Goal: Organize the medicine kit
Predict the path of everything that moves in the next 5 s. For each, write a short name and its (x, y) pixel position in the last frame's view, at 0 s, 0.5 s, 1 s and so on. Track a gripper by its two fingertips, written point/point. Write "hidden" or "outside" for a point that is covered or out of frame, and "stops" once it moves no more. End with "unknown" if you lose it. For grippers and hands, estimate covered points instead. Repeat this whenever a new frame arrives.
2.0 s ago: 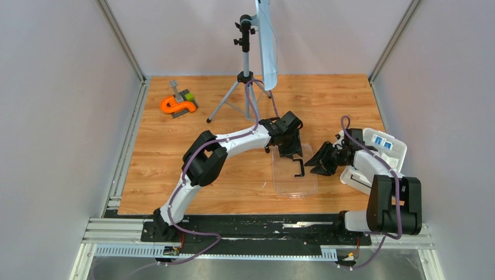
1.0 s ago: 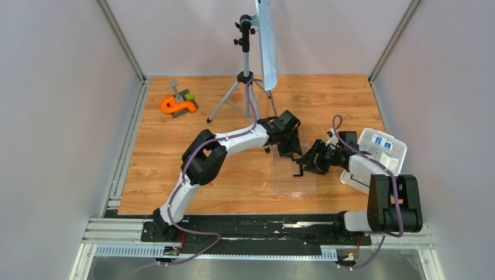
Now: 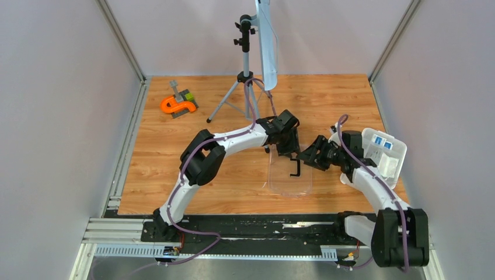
clear plastic lid with black handle: (290, 169) (290, 169) (290, 169) (290, 169) (291, 169) (291, 169) (292, 169) (296, 175) (302, 181) stops
white medicine kit box: (374, 161) (376, 162) (378, 162) (381, 164) (384, 165) stops
robot's left gripper: (291, 156)/(300, 154) (287, 162)/(298, 160) (296, 165)/(307, 163) (297, 165)/(306, 164) (297, 165)/(307, 165) (298, 165)/(307, 165) (299, 165)/(306, 164) (300, 165)/(306, 164) (305, 171)/(311, 169) (309, 169)/(314, 167) (310, 164)/(314, 163)
robot's right gripper: (297, 156)/(303, 161) (316, 152)/(324, 160) (318, 154)/(325, 162) (317, 156)/(324, 164) (316, 158)/(321, 165) (313, 167)/(315, 170) (313, 166)/(315, 168) (313, 164)/(315, 167) (313, 161)/(315, 164) (313, 159)/(317, 164) (316, 159)/(321, 165)

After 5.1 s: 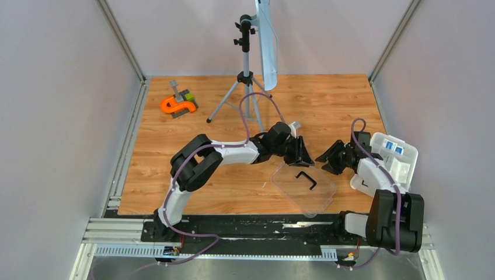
clear plastic lid with black handle: (304, 185) (304, 185) (309, 182) (313, 178) (315, 174) (307, 173) (301, 174) (301, 174) (300, 174) (299, 174) (294, 174)
robot's left gripper: (309, 164)/(313, 163) (282, 174)/(288, 175) (274, 188)/(276, 189) (283, 163)/(286, 164) (284, 157)/(288, 158) (285, 167)/(288, 168) (292, 167)/(298, 167) (301, 171)/(309, 170) stops
robot's right gripper: (316, 159)/(322, 166) (319, 161)/(324, 166) (319, 161)/(324, 167) (318, 162)/(324, 168) (328, 157)/(335, 164) (318, 160)/(325, 170) (312, 163)/(318, 173) (312, 162)/(319, 172) (312, 165)/(317, 174) (317, 171)/(324, 181) (310, 172)/(315, 182)

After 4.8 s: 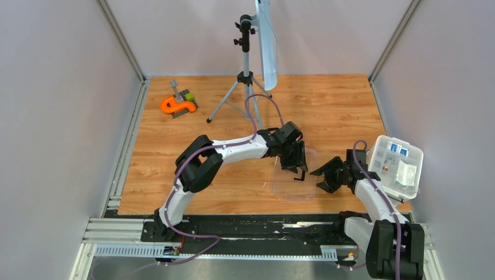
clear plastic lid with black handle: (295, 174) (292, 173) (292, 172) (294, 172) (296, 170) (295, 167) (295, 165) (294, 164) (294, 163) (295, 166) (298, 169)
robot's left gripper: (298, 172)/(308, 171) (300, 168)/(310, 167) (299, 169)/(309, 168) (303, 170)/(312, 169) (304, 168)/(312, 166) (304, 166)/(311, 164) (303, 164)/(309, 161) (303, 163)/(309, 160) (302, 161)/(308, 158) (304, 162)/(309, 158) (308, 164)/(313, 160)
robot's right gripper: (311, 173)/(317, 183) (307, 173)/(313, 183) (307, 172)/(313, 182) (306, 172)/(312, 182) (307, 174)/(311, 181) (306, 173)/(309, 179) (305, 172)/(309, 178) (304, 172)/(308, 178) (304, 171)/(308, 177) (308, 169)/(313, 176) (312, 164)/(319, 172)

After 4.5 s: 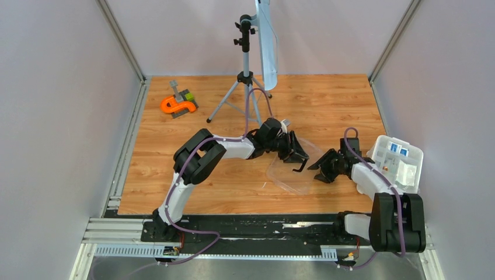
clear plastic lid with black handle: (295, 166) (298, 169) (299, 169) (302, 171) (305, 172) (306, 171) (307, 170) (307, 169) (307, 169) (307, 168) (311, 162)
robot's right gripper: (309, 168)/(314, 176) (312, 164)/(319, 172) (314, 159)/(322, 169) (315, 159)/(324, 170) (316, 159)/(328, 173) (319, 154)/(331, 169) (321, 148)/(333, 161) (316, 153)/(325, 161) (307, 164)/(314, 168) (308, 165)/(310, 166) (316, 166)/(317, 166)

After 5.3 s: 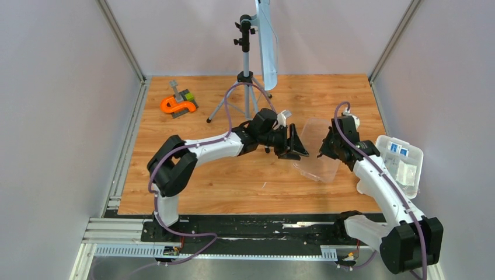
clear plastic lid with black handle: (318, 150) (343, 119) (391, 121) (405, 138) (398, 152) (404, 157) (403, 159) (398, 160) (392, 162) (367, 156) (343, 151)
white medicine kit box: (392, 169) (392, 169) (392, 169) (392, 169) (392, 169) (392, 169) (392, 169) (392, 169) (387, 168) (364, 162) (340, 157)
robot's left gripper: (300, 158)/(308, 154) (293, 159)/(301, 159) (289, 163)/(296, 167) (281, 165)/(289, 170) (279, 166)/(287, 171) (279, 166)/(287, 171) (280, 166)/(287, 171) (279, 169)/(287, 173) stops
robot's right gripper: (322, 149)/(323, 150) (349, 121)/(351, 122) (394, 127)/(396, 128) (403, 141)/(405, 141) (397, 150)/(399, 150) (405, 153)/(406, 153) (404, 154)/(406, 154) (401, 162)/(403, 162) (394, 161)/(396, 161) (382, 151)/(383, 151) (345, 144)/(347, 143)

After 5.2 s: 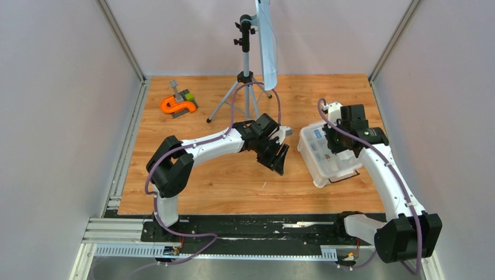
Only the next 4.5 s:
robot's left gripper: (275, 170)/(283, 174) (272, 169)/(281, 174) (272, 167)/(281, 172) (284, 154)/(293, 158) (295, 134)/(307, 139) (298, 128)/(309, 132) (300, 134)/(312, 138) (293, 148)/(304, 153) (292, 159)/(303, 166) (281, 163)/(292, 172)
robot's right gripper: (329, 148)/(330, 148) (318, 155)/(335, 149) (333, 146)/(334, 146) (342, 136)/(343, 136) (367, 154)/(368, 155) (363, 161)/(364, 162) (365, 168)/(367, 173) (358, 165)/(359, 169) (361, 147)/(365, 154) (367, 153)/(371, 160)

